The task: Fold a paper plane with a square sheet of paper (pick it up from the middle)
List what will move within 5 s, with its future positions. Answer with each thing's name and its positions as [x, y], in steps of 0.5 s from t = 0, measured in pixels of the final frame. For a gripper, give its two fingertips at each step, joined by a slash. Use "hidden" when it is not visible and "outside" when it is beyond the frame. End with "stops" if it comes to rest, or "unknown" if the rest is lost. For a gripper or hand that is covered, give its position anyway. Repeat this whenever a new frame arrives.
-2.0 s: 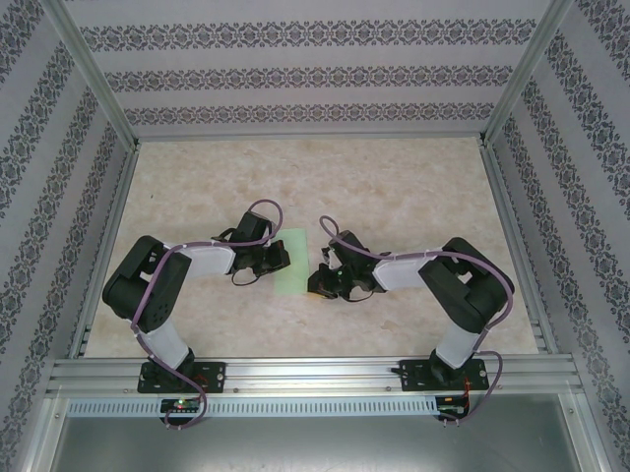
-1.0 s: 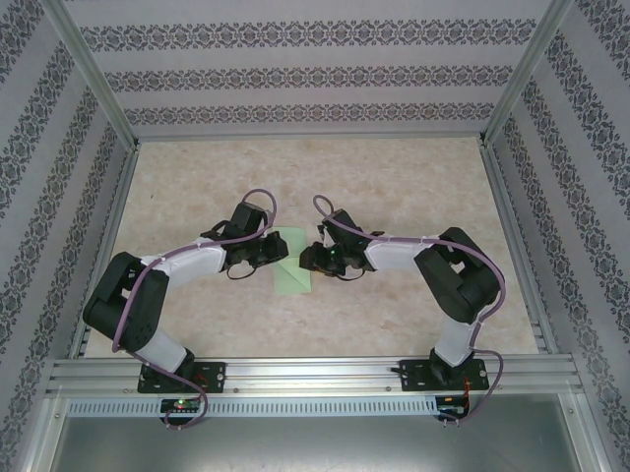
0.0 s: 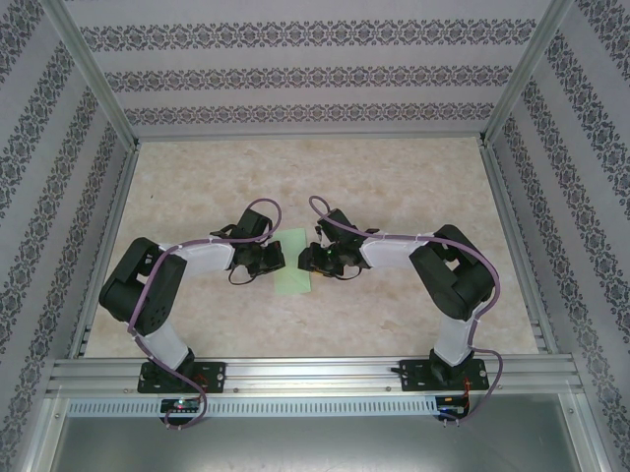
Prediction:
light green paper: [291, 262] [291, 262] [290, 261] [291, 259] [335, 237] [340, 256] [342, 269] stops
robot's left gripper: [281, 265]/[282, 265] [281, 265]/[282, 265] [281, 265]/[282, 264] [273, 253]/[276, 252] [240, 238]/[246, 234] [210, 250]/[219, 244] [197, 258]/[206, 251] [220, 259]/[229, 254] [300, 254]/[309, 252] [316, 259]/[323, 257] [319, 264]/[324, 263]
robot's right gripper: [300, 268]/[309, 271] [295, 266]/[304, 269] [296, 268]/[302, 271] [299, 267]/[300, 267] [332, 247]/[332, 247] [362, 254]/[363, 254] [331, 277]/[337, 274] [323, 260]/[341, 261] [349, 256]/[362, 263] [344, 259]/[355, 265] [345, 261]/[355, 267]

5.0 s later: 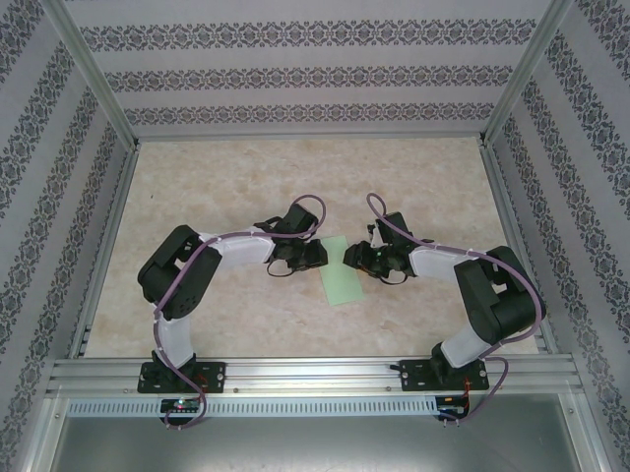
light green paper: [339, 269] [339, 269] [338, 268] [338, 267] [338, 268] [338, 268] [331, 268] [324, 268] stops
robot's left gripper: [319, 264]/[324, 263] [320, 264]/[325, 263] [318, 264]/[323, 263] [317, 264]/[322, 263] [317, 265]/[322, 264] [318, 263]/[323, 263] [317, 259]/[323, 259] [306, 252]/[317, 253] [319, 282]/[333, 293] [315, 291]/[329, 305] [320, 294]/[320, 295]
robot's right gripper: [345, 261]/[355, 267] [341, 262]/[351, 268] [340, 257]/[351, 263] [340, 253]/[350, 259] [340, 257]/[350, 262] [344, 266]/[351, 271] [344, 260]/[344, 261] [332, 266]/[332, 266] stops

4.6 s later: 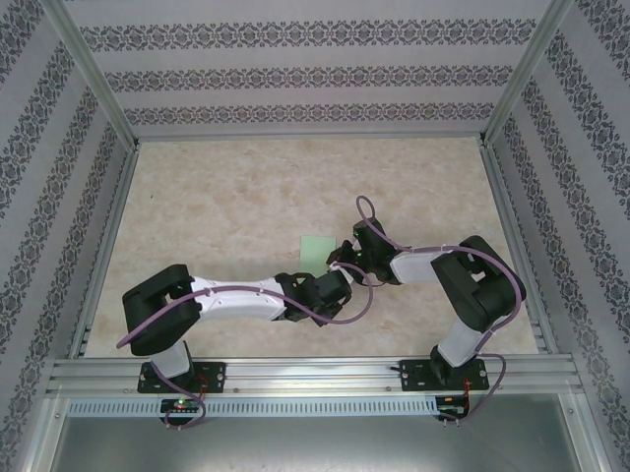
robot's left gripper: [316, 292]/[330, 306] [318, 292]/[319, 293] [320, 290]/[321, 291] [319, 290]/[319, 290] [319, 291]/[319, 291] [315, 283]/[316, 283] [310, 283]/[311, 284] stops
robot's right gripper: [327, 264]/[327, 264] [328, 265]/[329, 267] [338, 255]/[343, 259] [331, 241]/[332, 241] [328, 253]/[330, 253] stops

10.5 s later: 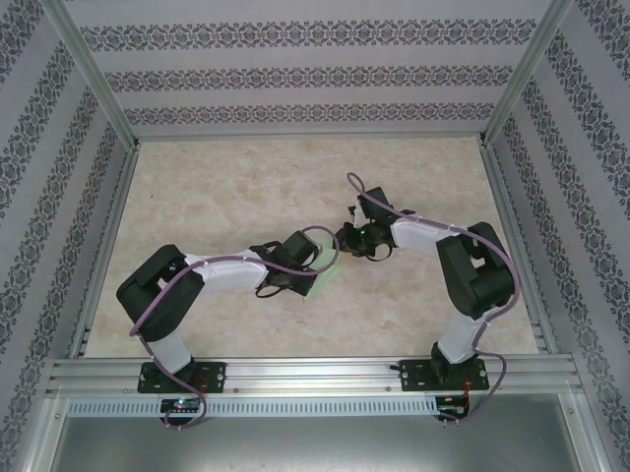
robot's right gripper: [333, 248]/[338, 250] [325, 264]/[326, 265] [324, 272]/[325, 272] [325, 273]/[327, 274] [330, 264]/[332, 265] [330, 263]/[332, 264] [323, 279]/[324, 279] [320, 280]/[320, 280] [319, 279]/[319, 280] [315, 288]/[316, 288] [314, 288]/[314, 288]

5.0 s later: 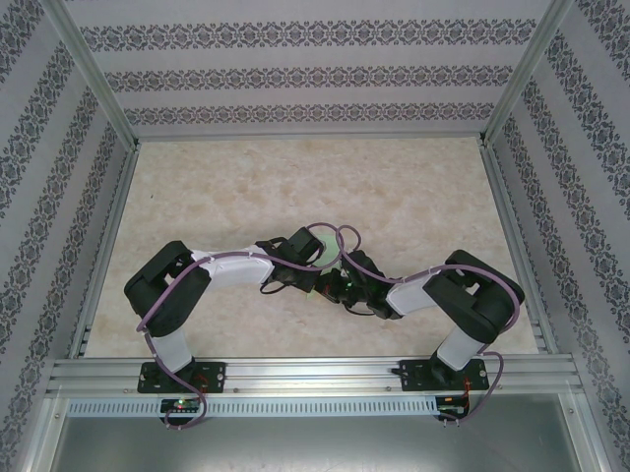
robot's right gripper: [314, 288]/[314, 288] [311, 292]/[311, 293] [310, 294]/[310, 294] [306, 296]/[306, 296] [309, 295]/[309, 295] [308, 295]/[308, 296] [321, 278]/[322, 279] [323, 281]/[324, 282] [328, 262]/[329, 263] stops

